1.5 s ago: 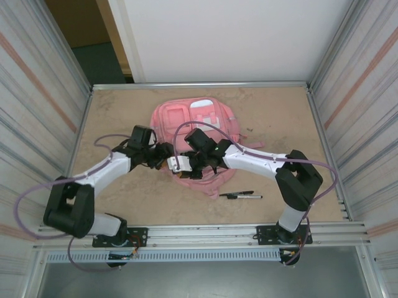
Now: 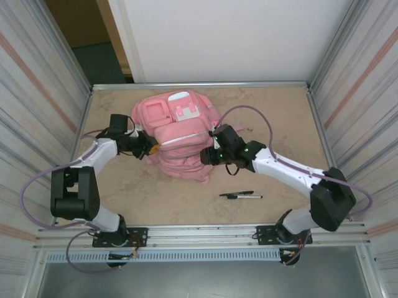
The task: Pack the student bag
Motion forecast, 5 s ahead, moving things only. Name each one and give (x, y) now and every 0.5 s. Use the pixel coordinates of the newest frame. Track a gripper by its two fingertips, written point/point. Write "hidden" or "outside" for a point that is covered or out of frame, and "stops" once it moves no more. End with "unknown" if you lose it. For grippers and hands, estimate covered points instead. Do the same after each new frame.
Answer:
robot's left gripper: (160, 145)/(161, 145) (169, 147)/(170, 146) (170, 147)/(170, 146) (170, 150)/(170, 149) (163, 147)/(164, 146) (155, 140)/(160, 132) (166, 160)/(172, 151) (164, 158)/(164, 158) (161, 158)/(161, 158) (156, 161)/(161, 156) (155, 159)/(161, 152)
robot's right gripper: (201, 157)/(209, 156) (187, 166)/(197, 167) (189, 164)/(197, 165) (204, 162)/(205, 162) (215, 152)/(215, 152) (205, 149)/(205, 149) (182, 155)/(182, 155) (176, 165)/(176, 165) (204, 147)/(204, 147) (214, 140)/(221, 141) (205, 139)/(214, 133)

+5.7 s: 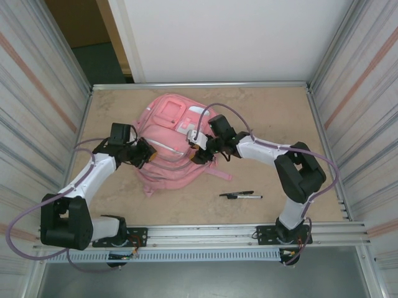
pink backpack: (177, 140) (175, 141) (173, 141) (173, 141) (173, 140) (176, 140) (180, 140) (183, 140) (185, 137) (190, 135) (192, 135)
robot's left gripper: (157, 152)/(158, 152) (156, 148)/(156, 148) (156, 146)/(156, 146) (156, 145)/(156, 145) (156, 148)/(156, 148) (159, 147)/(159, 147) (168, 148)/(168, 148) (169, 149)/(169, 149) (171, 145)/(171, 145) (176, 145)/(176, 145) (174, 149)/(180, 145)
robot's right gripper: (189, 158)/(191, 148) (187, 160)/(188, 153) (183, 161)/(185, 153) (185, 150)/(186, 148) (183, 162)/(183, 161) (191, 158)/(194, 149) (193, 154)/(193, 151) (196, 157)/(196, 156) (194, 162)/(194, 162) (188, 164)/(193, 163) (211, 147)/(233, 141)

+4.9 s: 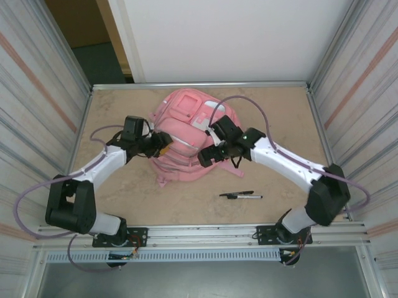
pink backpack: (192, 135) (192, 135) (192, 135) (192, 135) (192, 135) (192, 134) (194, 131) (196, 129) (196, 128) (196, 131) (200, 133)
robot's left gripper: (170, 146)/(175, 141) (186, 162)/(195, 161) (189, 161)/(199, 160) (191, 163)/(196, 162) (194, 160)/(194, 160) (180, 155)/(180, 155) (178, 159)/(185, 158) (196, 148)/(206, 150) (204, 150)/(204, 150) (195, 153)/(195, 153) (210, 153)/(210, 153)
robot's right gripper: (202, 159)/(222, 150) (218, 139)/(231, 145) (203, 144)/(213, 151) (200, 143)/(208, 151) (194, 148)/(203, 156) (198, 148)/(198, 148) (217, 133)/(218, 134) (212, 135)/(213, 135) (213, 136)/(214, 137) (218, 135)/(219, 136) (224, 133)/(230, 145)

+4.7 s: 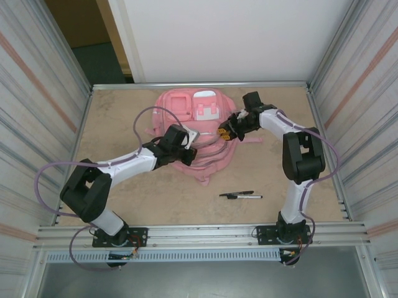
pink backpack: (196, 132) (202, 133) (209, 135) (215, 137) (219, 140) (219, 141) (210, 145) (207, 145) stops
robot's left gripper: (197, 153)/(197, 153) (219, 156)/(219, 156) (219, 155)/(219, 155) (218, 154)/(218, 154) (232, 158)/(232, 158) (206, 155)/(206, 155) (201, 161)/(201, 161) (202, 164)/(202, 164) (200, 163)/(200, 164) (184, 156)/(189, 163) (204, 147)/(211, 164)
robot's right gripper: (217, 132)/(219, 135) (224, 135)/(230, 146) (231, 144)/(232, 145) (241, 134)/(247, 144) (237, 144)/(242, 153) (242, 147)/(242, 147) (234, 145)/(234, 146) (225, 139)/(234, 146) (227, 150)/(227, 151) (222, 147)/(225, 150) (219, 140)/(226, 146)

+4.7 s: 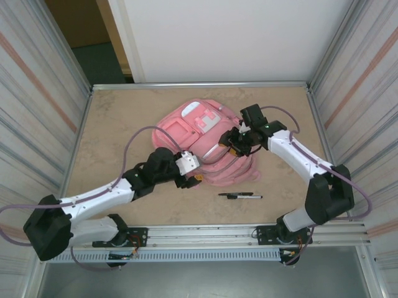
white marker with black cap: (244, 197) (244, 197) (244, 197) (244, 197) (244, 200) (243, 205) (239, 205) (221, 206) (203, 207) (187, 208) (186, 209)
robot's left gripper: (196, 157)/(203, 174) (210, 145)/(217, 160) (214, 142)/(215, 144) (219, 139)/(220, 141) (224, 140)/(224, 141) (221, 139)/(222, 141) (212, 136)/(213, 138) (203, 133)/(204, 134) (206, 139)/(208, 140) (203, 138)/(205, 140) (199, 136)/(200, 137)
robot's right gripper: (220, 144)/(227, 150) (217, 140)/(223, 146) (230, 153)/(237, 160) (253, 194)/(257, 202) (257, 193)/(261, 202) (252, 194)/(256, 199) (252, 195)/(253, 196) (256, 194)/(257, 195) (234, 157)/(234, 158) (216, 154)/(222, 158) (191, 209)/(201, 203)

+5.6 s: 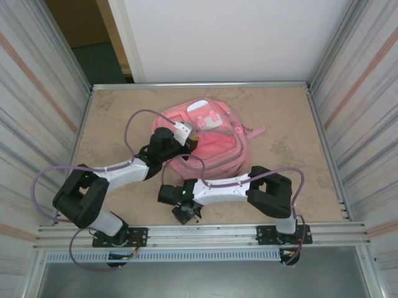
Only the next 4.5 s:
white marker with black cap: (186, 209) (185, 210) (187, 200) (199, 247) (202, 291) (200, 297) stops
robot's right gripper: (183, 219)/(190, 212) (186, 215)/(188, 214) (192, 176)/(193, 176) (212, 158)/(214, 159) (217, 173)/(224, 174) (220, 188)/(229, 186) (221, 194)/(231, 191) (228, 202)/(240, 200) (225, 201)/(240, 196) (224, 202)/(229, 200)

